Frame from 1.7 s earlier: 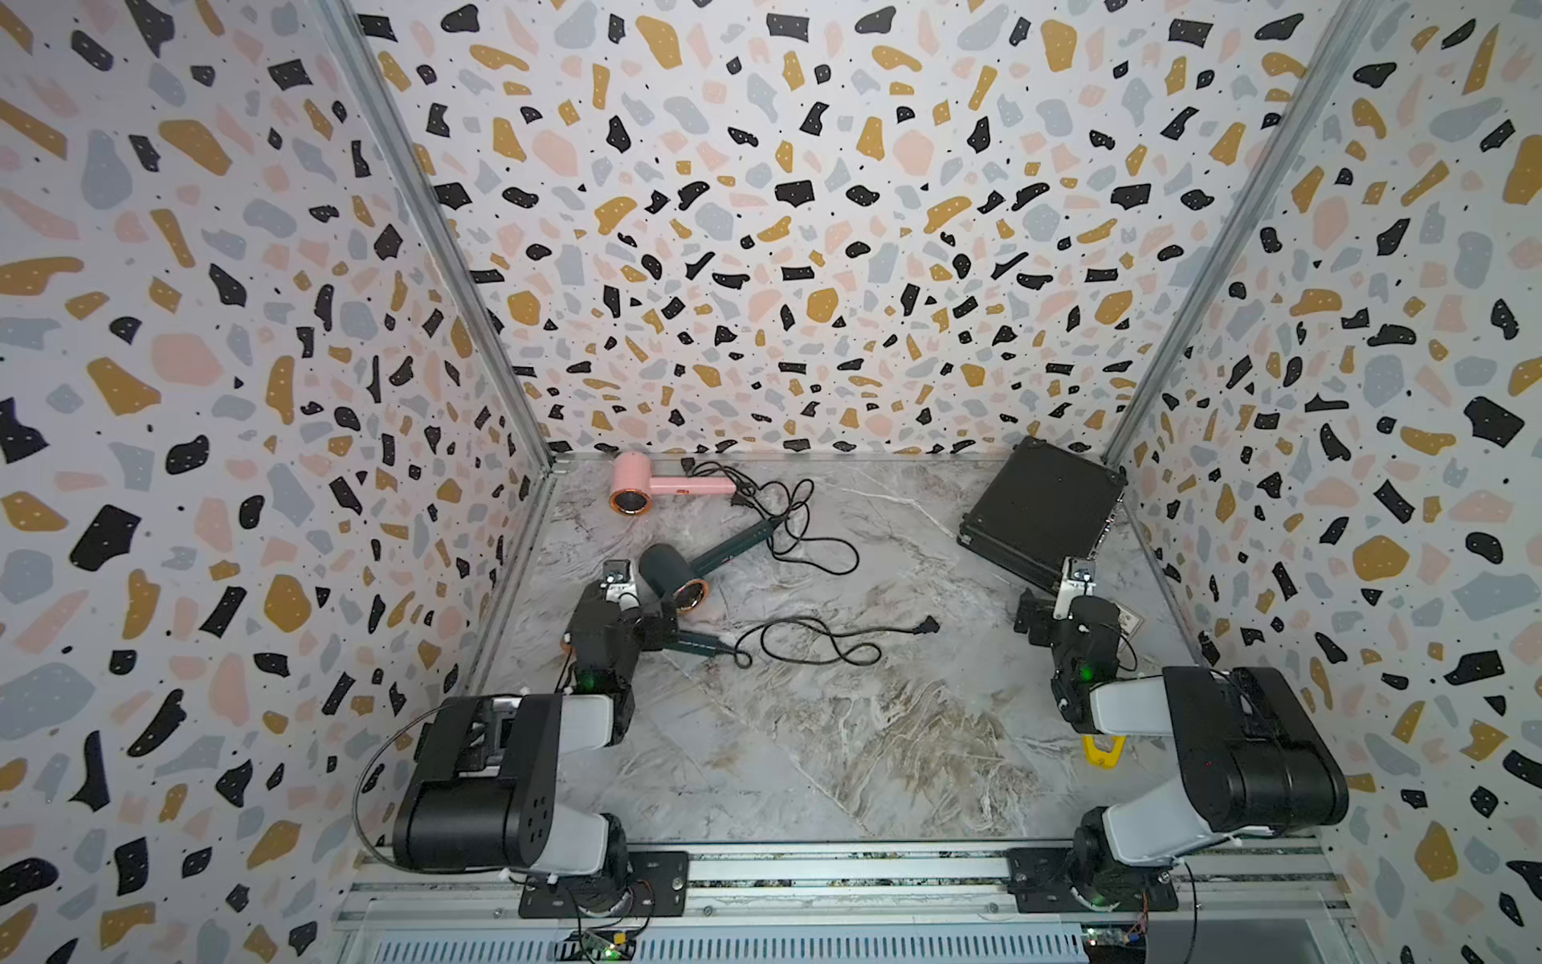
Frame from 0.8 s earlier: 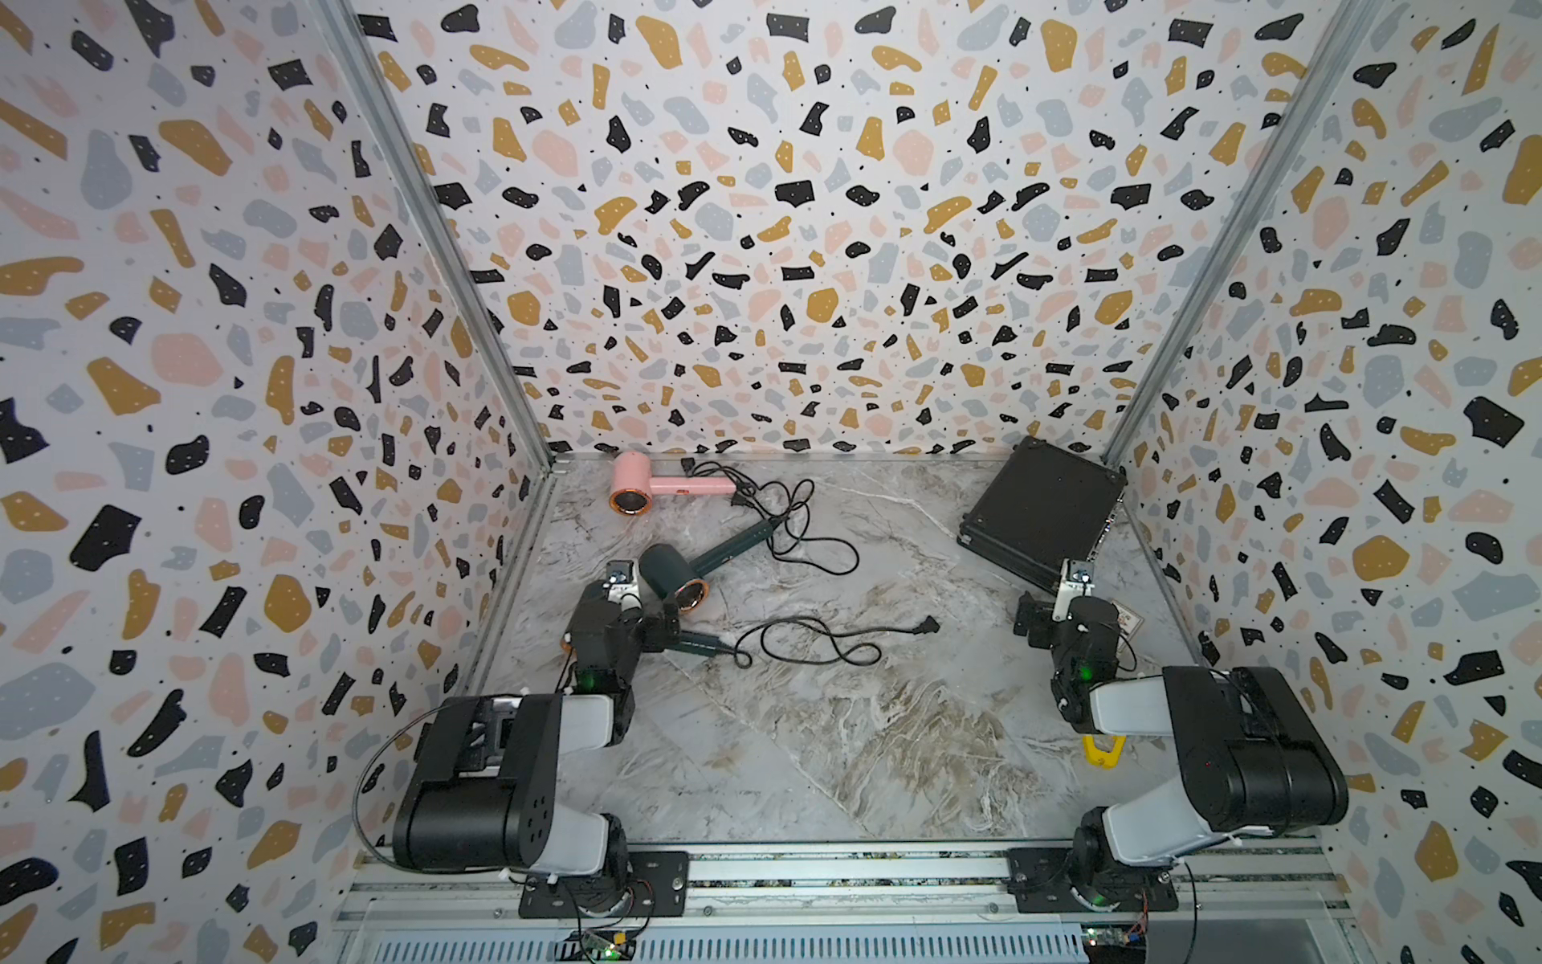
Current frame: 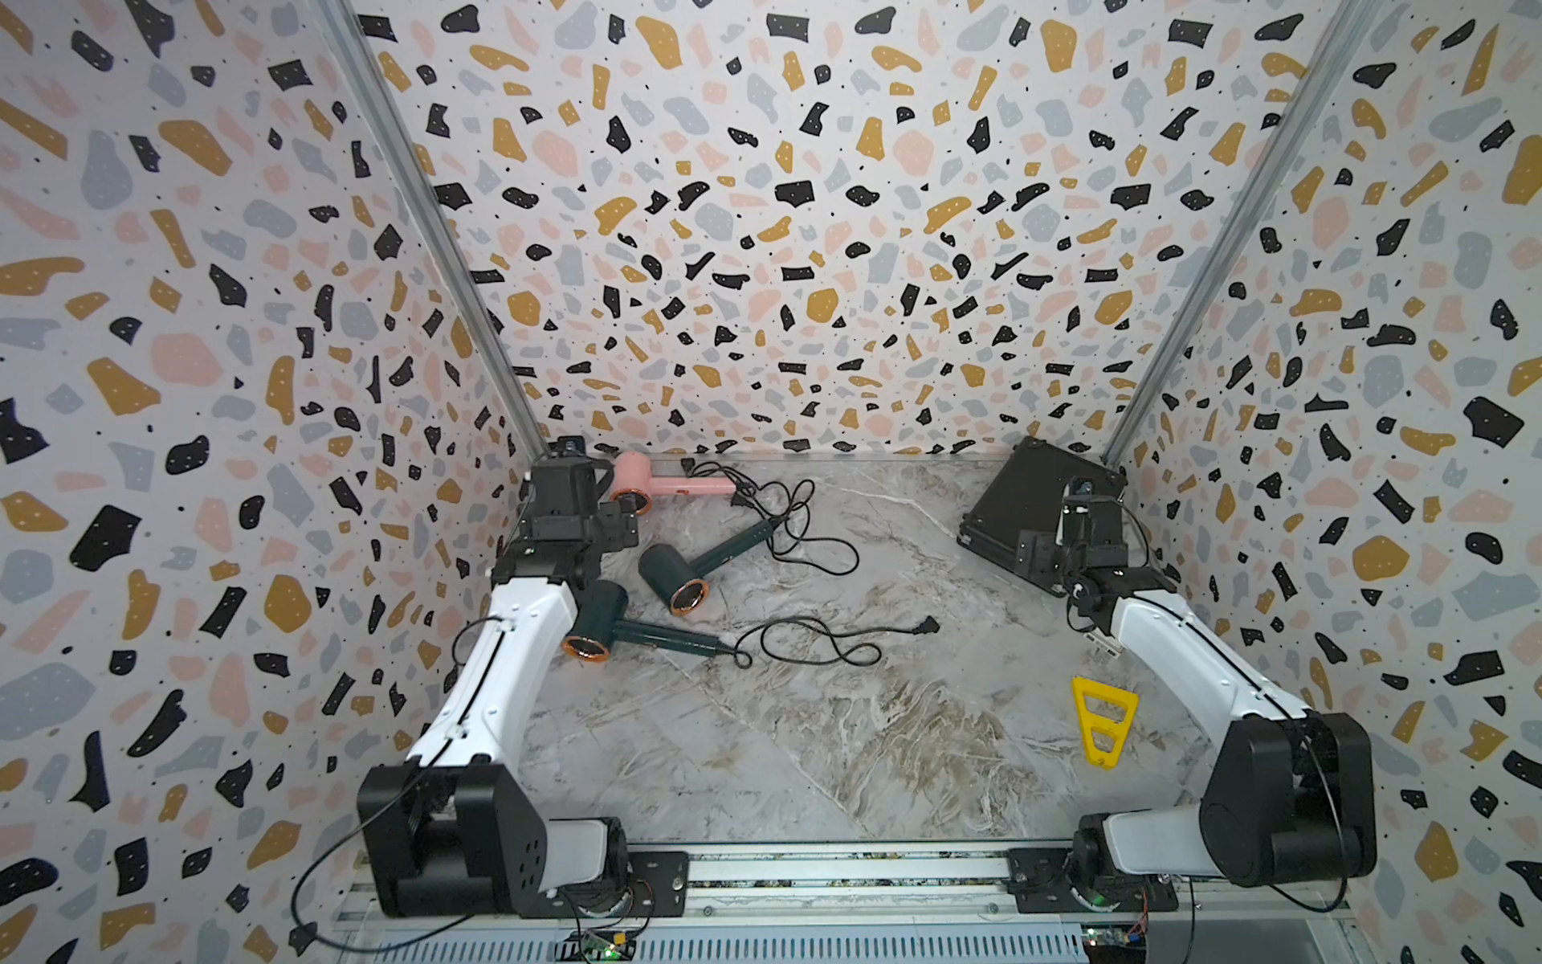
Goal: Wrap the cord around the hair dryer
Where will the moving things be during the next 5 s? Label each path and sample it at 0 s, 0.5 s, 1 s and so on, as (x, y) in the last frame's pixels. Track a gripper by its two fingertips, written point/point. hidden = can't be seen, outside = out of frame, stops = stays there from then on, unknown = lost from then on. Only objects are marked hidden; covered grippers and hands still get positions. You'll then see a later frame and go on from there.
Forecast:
dark green hair dryer: (631, 629) (631, 629) (632, 629) (636, 630) (641, 631) (659, 612) (689, 585) (706, 571) (714, 572) (726, 580) (738, 621)
black power cord with plug: (826, 641) (826, 641) (827, 641) (829, 641) (832, 641) (810, 625) (808, 617) (839, 623) (848, 619) (857, 607) (878, 589)
left gripper: (634, 511)/(634, 547) (614, 557)/(632, 579) (595, 601)/(631, 610) (595, 608)/(630, 614) (595, 614)/(629, 616) (614, 586)/(636, 602) (658, 550)/(660, 582) (683, 535)/(683, 567) (692, 537)/(689, 568) (704, 546)/(696, 577) (725, 589)/(709, 617)
right gripper: (1019, 540)/(1017, 569) (1014, 572)/(1012, 604) (1010, 603)/(1007, 637) (1010, 608)/(1006, 643) (1007, 612)/(1003, 647) (962, 607)/(975, 638) (902, 617)/(931, 651) (860, 620)/(882, 656) (852, 603)/(859, 632) (840, 594)/(847, 608) (886, 574)/(892, 587)

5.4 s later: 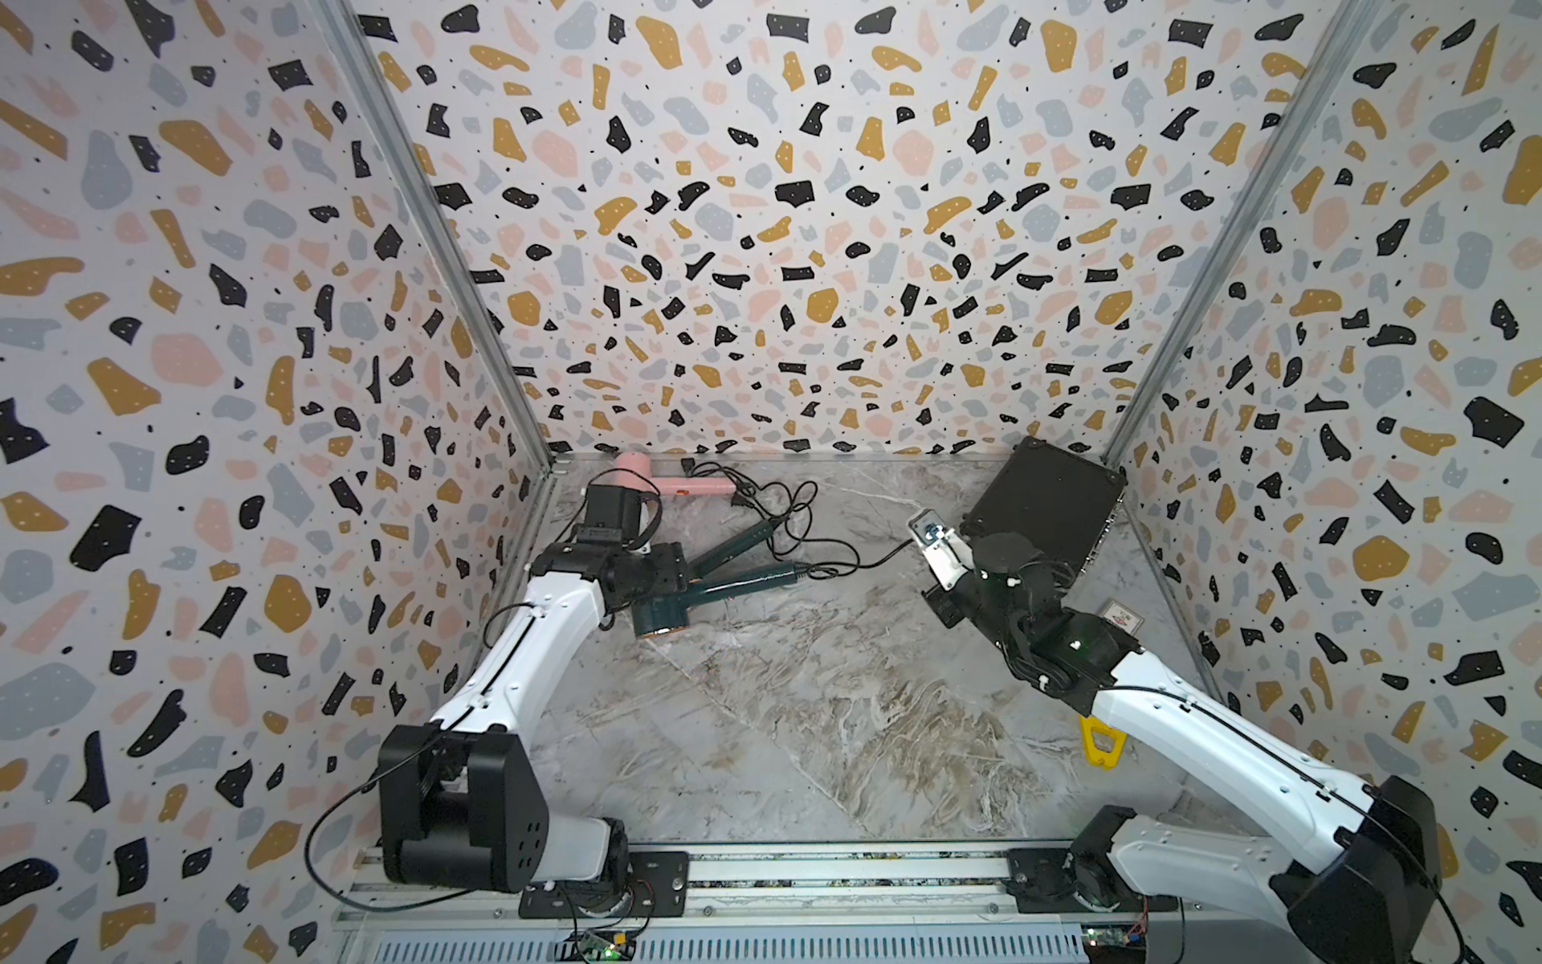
dark green hair dryer: (694, 600) (735, 622) (801, 629) (826, 583) (794, 541) (691, 566) (651, 607) (679, 615) (738, 633) (756, 616) (764, 591)
black power cord with plug: (901, 566) (889, 633) (918, 645) (941, 619) (920, 581) (971, 590) (964, 605) (916, 656) (881, 647) (884, 639) (896, 631)
left gripper: (670, 571)/(665, 605) (718, 588)/(705, 618) (785, 589)/(769, 620) (797, 558)/(792, 591) (753, 537)/(761, 568) (660, 542)/(660, 576) (626, 578)/(619, 610) (658, 581)/(646, 612) (718, 597)/(700, 624) (730, 589)/(719, 617) (730, 575)/(729, 605)
right gripper: (930, 595)/(940, 610) (884, 616)/(893, 628) (879, 602)/(887, 615) (898, 606)/(906, 618) (909, 631)/(918, 643) (981, 588)/(988, 600) (995, 588)/(1002, 600) (916, 622)/(925, 634) (853, 606)/(861, 618) (854, 617)/(862, 629) (871, 634)/(880, 646)

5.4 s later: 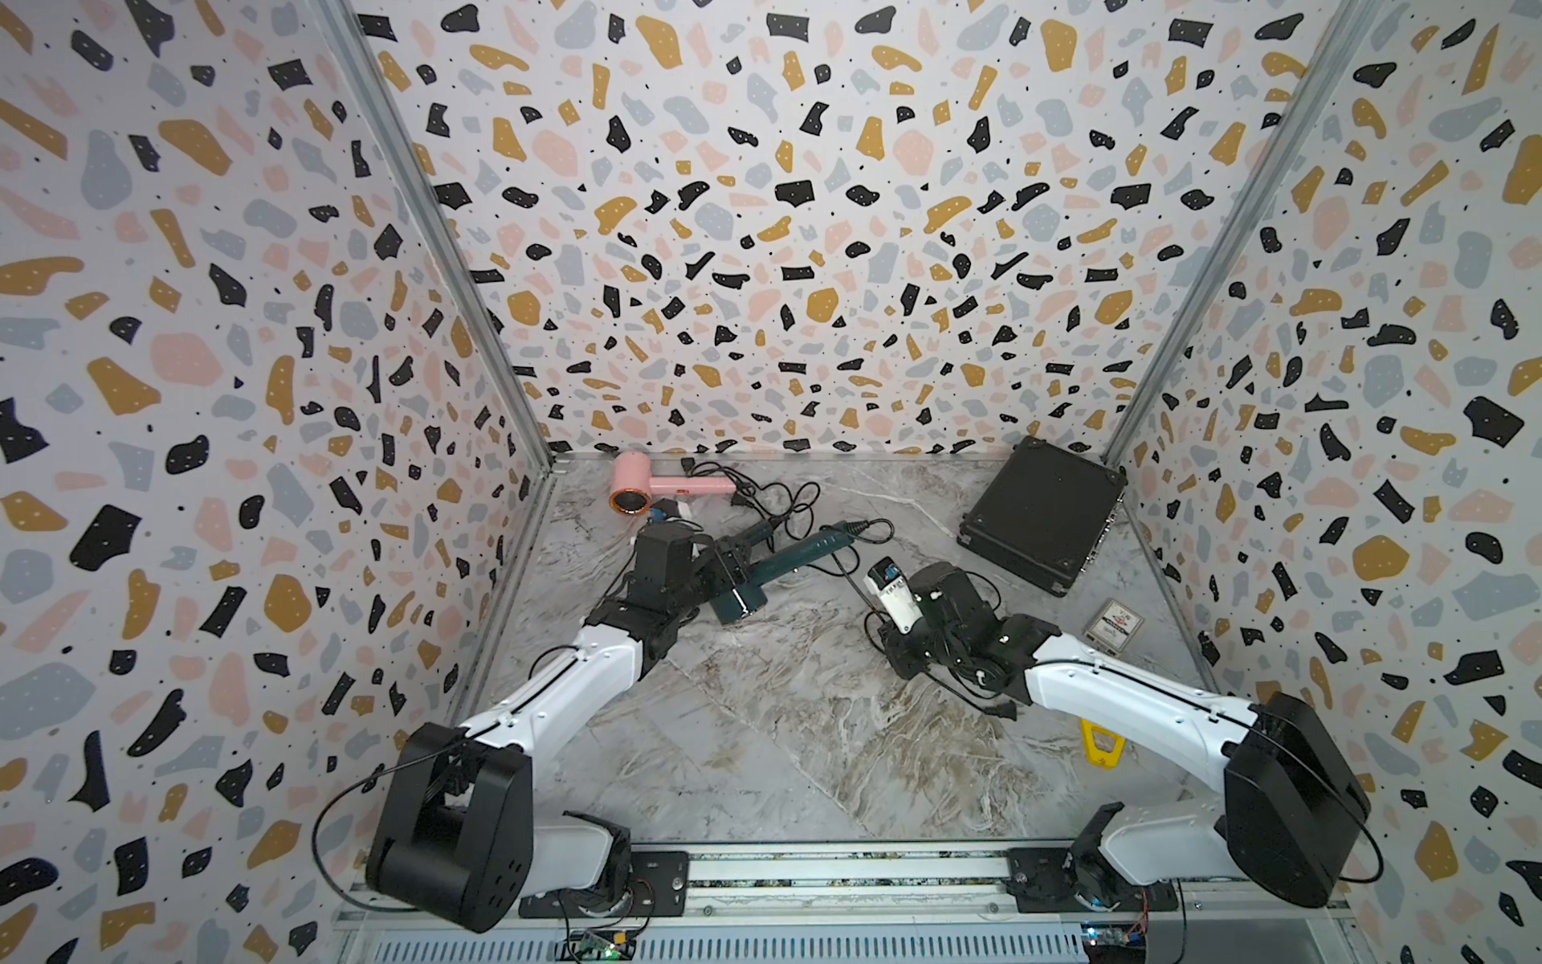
dark green hair dryer: (771, 571) (754, 599) (761, 632) (781, 617) (779, 588) (770, 586) (767, 569) (768, 562) (760, 554) (722, 538) (695, 550)
black power cord with plug: (906, 624) (904, 631) (896, 634) (893, 640) (838, 669) (826, 689) (811, 656) (807, 647) (804, 644) (805, 635) (817, 630)
left gripper: (730, 564)/(737, 595) (725, 583)/(720, 614) (740, 599)/(726, 631) (758, 579)/(747, 613) (752, 554)/(745, 588) (743, 552)/(734, 586) (740, 533)/(730, 569) (742, 528)/(732, 564) (731, 523)/(724, 559) (681, 518)/(687, 551) (654, 542)/(663, 573)
right gripper: (884, 648)/(894, 660) (874, 624)/(882, 636) (869, 598)/(880, 612) (885, 592)/(911, 616) (883, 651)/(907, 675) (863, 678)/(891, 700) (810, 663)/(803, 691) (767, 660)/(759, 689) (752, 663)/(765, 686) (791, 665)/(796, 677) (831, 674)/(838, 686)

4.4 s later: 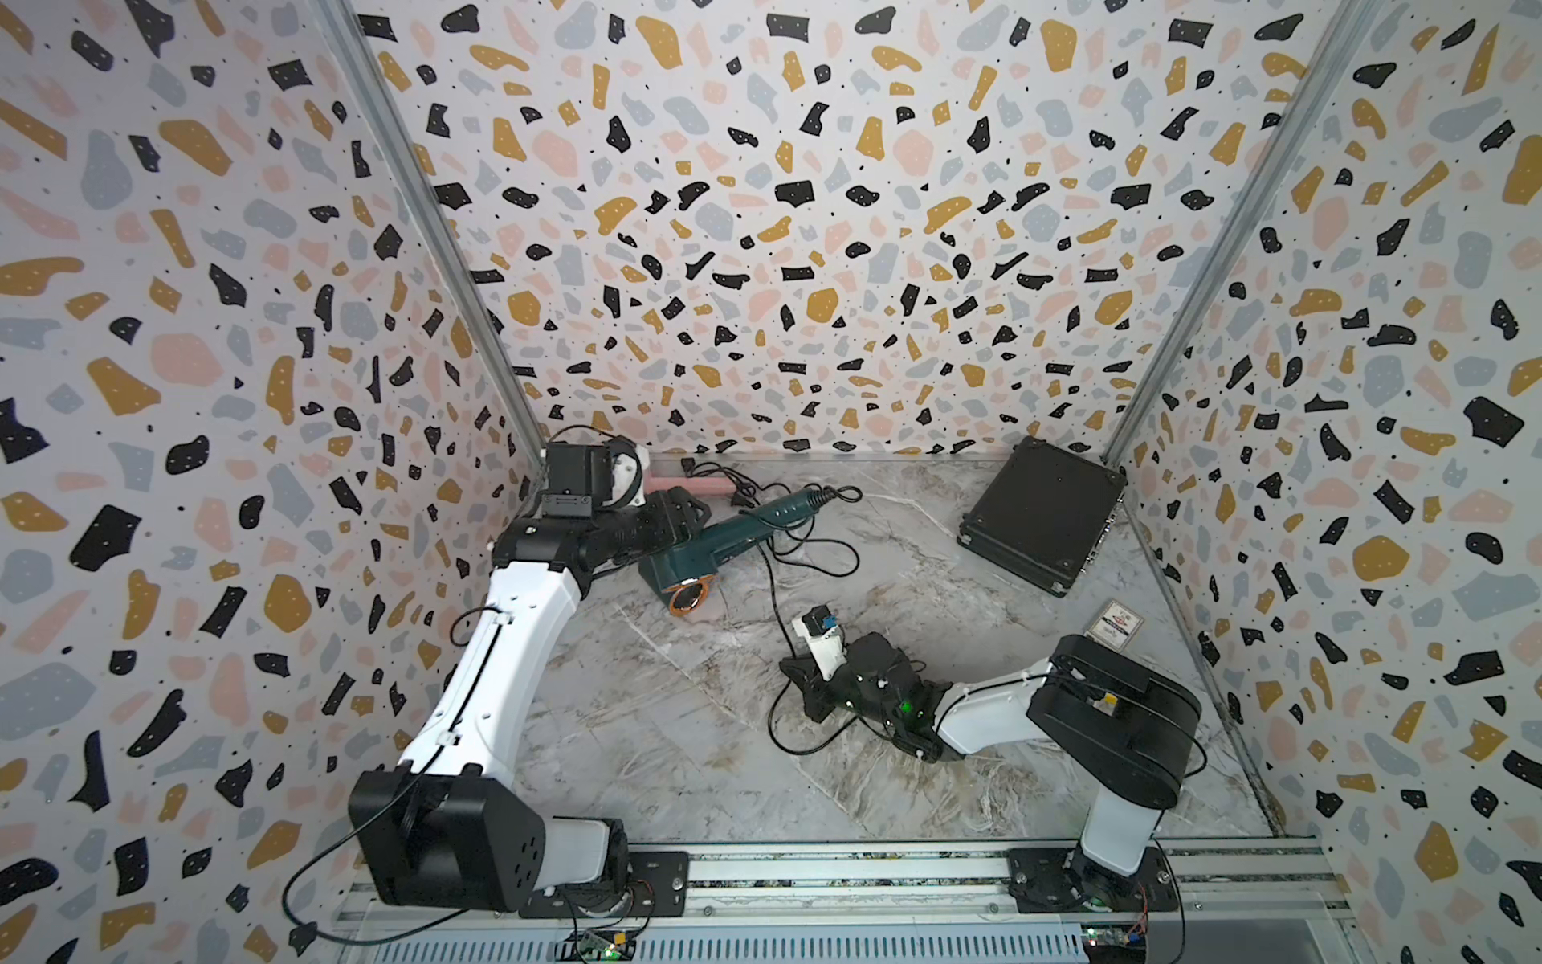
dark green hair dryer: (728, 535) (700, 548) (708, 559) (735, 570) (763, 581) (769, 571) (770, 556) (771, 540) (719, 530) (711, 542) (741, 576)
black power cord with plug: (802, 636) (815, 631) (833, 631) (856, 633) (880, 636) (879, 619) (872, 597) (865, 576) (832, 569) (828, 572) (853, 575)
left gripper: (687, 513)/(691, 547) (660, 537)/(668, 569) (670, 547)/(675, 579) (702, 550)/(700, 583) (733, 554)/(725, 587) (740, 541)/(730, 575) (740, 523)/(730, 559) (740, 509)/(730, 545) (676, 517)/(682, 550) (663, 540)/(671, 572) (709, 560)/(704, 591)
right gripper: (783, 663)/(788, 675) (823, 672)/(829, 684) (841, 660)/(847, 672) (849, 636)/(854, 648) (856, 612)/(861, 624) (864, 619)/(869, 630) (871, 633)/(878, 643) (877, 641)/(884, 651) (886, 653)/(893, 663) (893, 637)/(900, 647) (898, 596)/(907, 606)

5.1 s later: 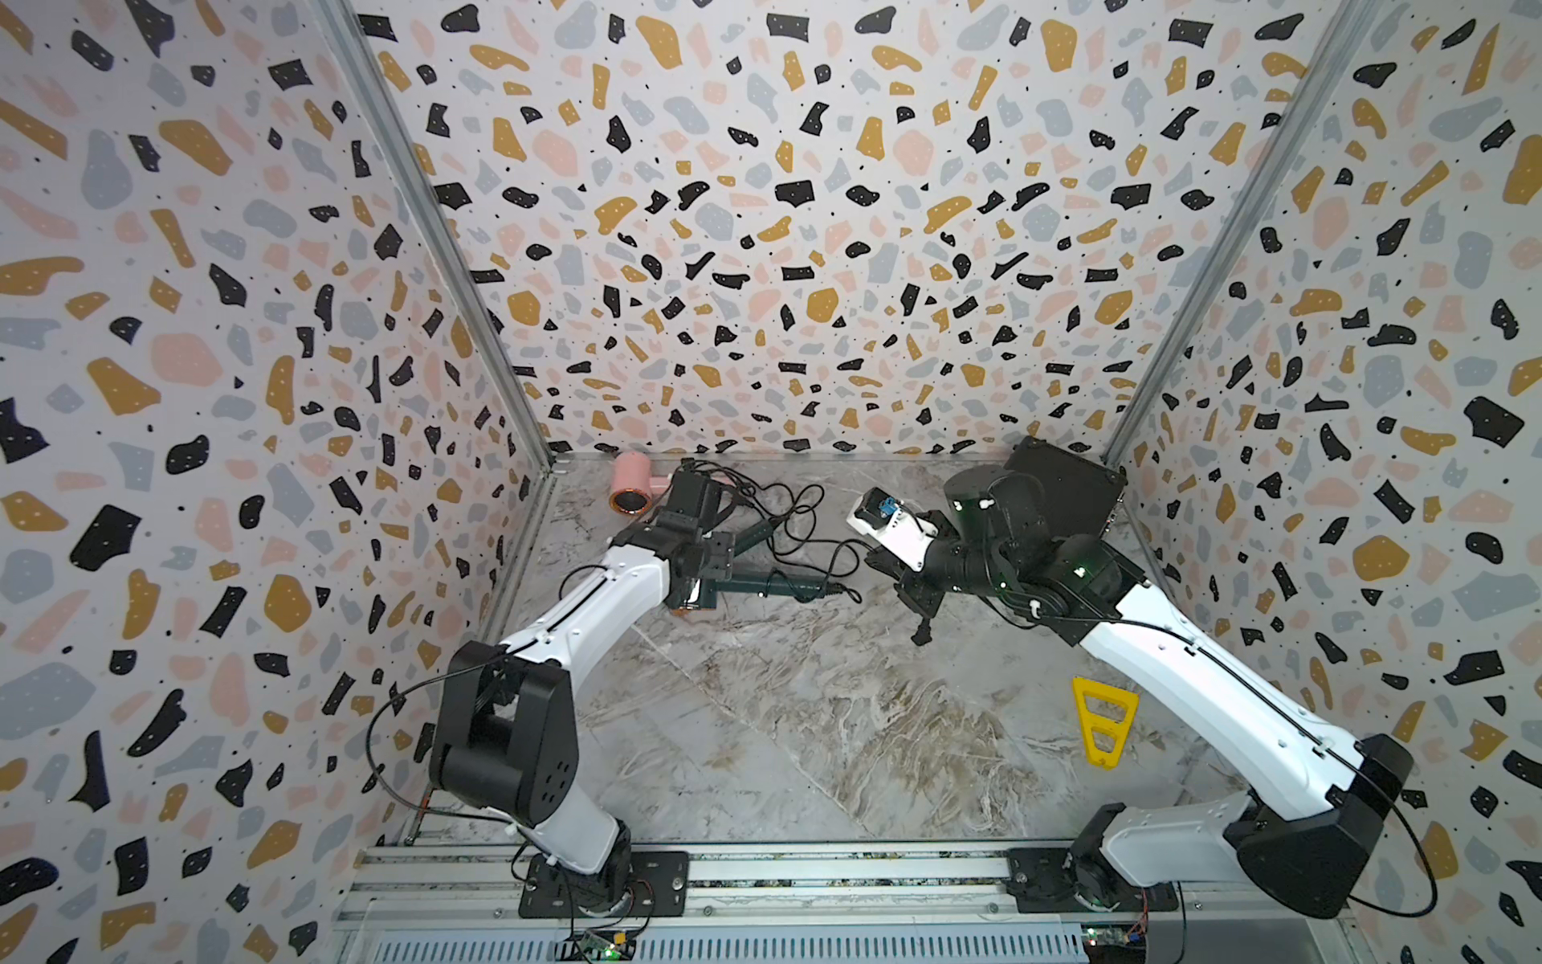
dark green hair dryer: (747, 583) (782, 617) (804, 633) (777, 581) (756, 562) (745, 570) (754, 576) (742, 580) (747, 596) (769, 634) (776, 634)
black power cord with plug: (858, 576) (867, 591) (872, 597) (860, 572) (832, 555) (817, 552) (816, 553) (805, 562) (820, 593) (846, 629) (855, 631)
left gripper: (718, 564)/(711, 595) (757, 585)/(743, 617) (780, 596)/(764, 628) (740, 563)/(740, 597) (714, 558)/(723, 591) (707, 574)/(717, 605) (718, 584)/(730, 616) (708, 587)/(717, 619) (720, 587)/(718, 620) (742, 605)/(728, 636) (747, 605)/(732, 636)
right gripper: (899, 588)/(908, 598) (895, 549)/(903, 559) (890, 534)/(897, 544) (883, 613)/(888, 623) (848, 644)/(853, 654) (832, 643)/(837, 653) (818, 639)/(823, 648) (824, 660)/(829, 670) (840, 627)/(845, 637) (860, 605)/(867, 615) (877, 586)/(884, 595)

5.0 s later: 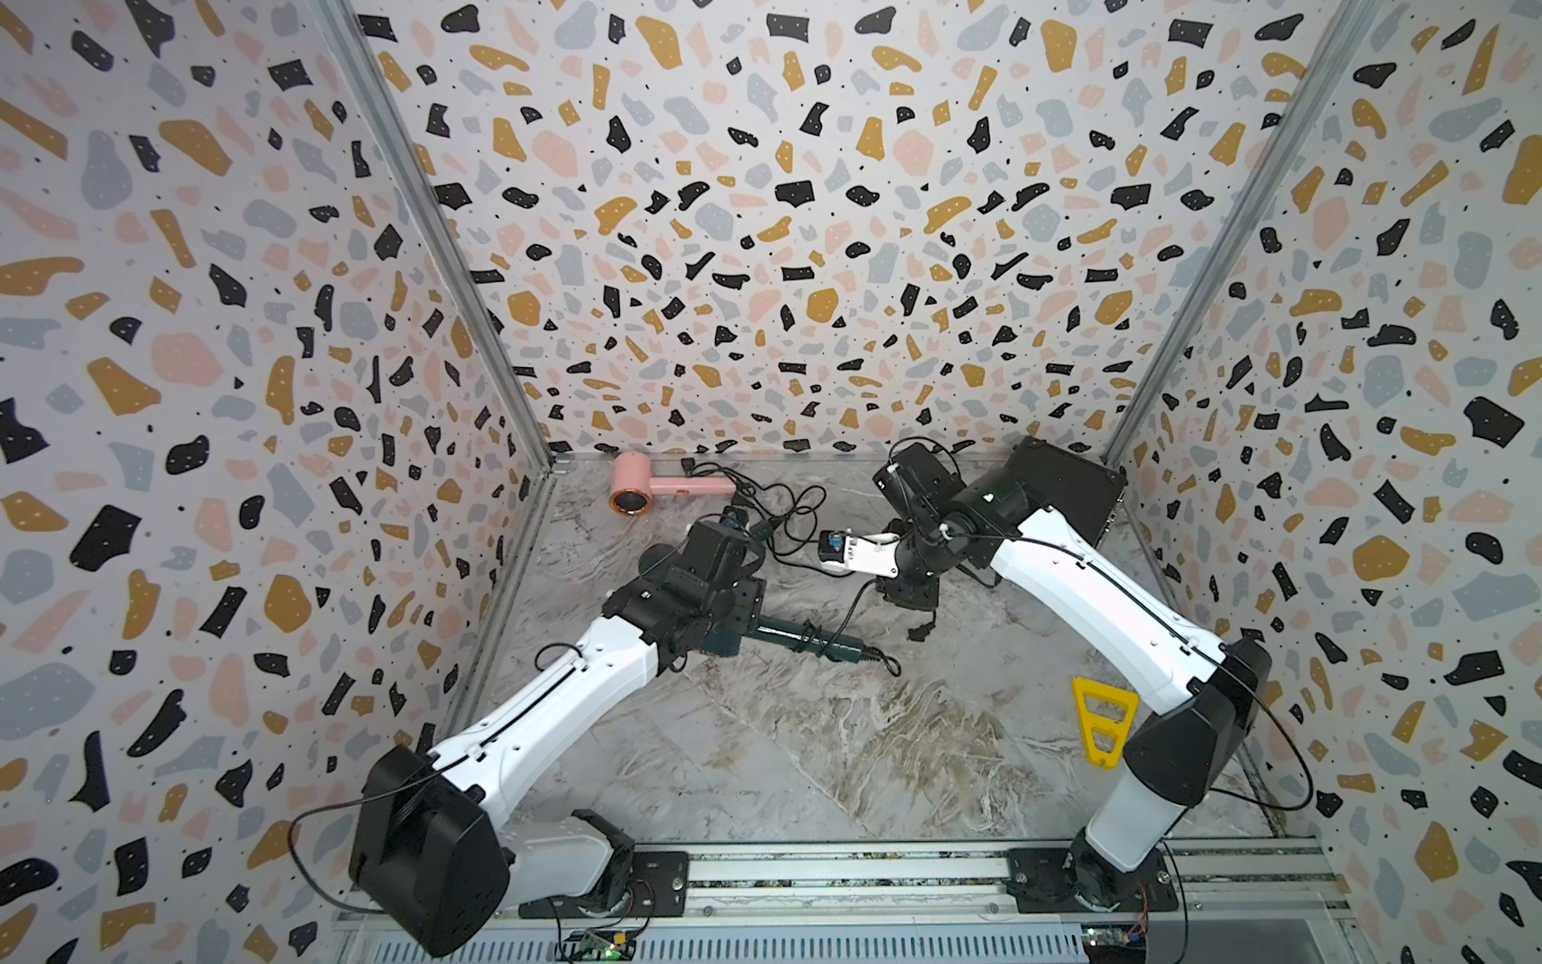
dark green hair dryer: (776, 634) (795, 672) (819, 665) (822, 658) (834, 622) (836, 600) (841, 593) (847, 591) (822, 562) (772, 538) (740, 557)
black power cord with plug: (855, 631) (872, 672) (885, 669) (887, 670) (879, 646) (891, 615) (889, 612) (893, 606) (874, 574) (834, 553) (810, 581)
left gripper: (747, 605)/(732, 636) (773, 629)/(752, 658) (790, 619)/(771, 653) (792, 612)/(772, 646) (800, 576)/(778, 612) (807, 554)/(785, 590) (814, 545)/(795, 581) (820, 543)/(801, 581) (781, 530)/(772, 567) (719, 528)/(727, 563) (696, 552)/(706, 583)
right gripper: (877, 586)/(884, 595) (860, 602)/(867, 612) (864, 604)/(870, 617) (888, 595)/(889, 626) (920, 619)/(940, 660) (894, 646)/(925, 680) (891, 636)/(872, 670) (871, 642)/(864, 660) (868, 648)/(868, 659) (871, 656)/(871, 666) (870, 670)/(870, 680)

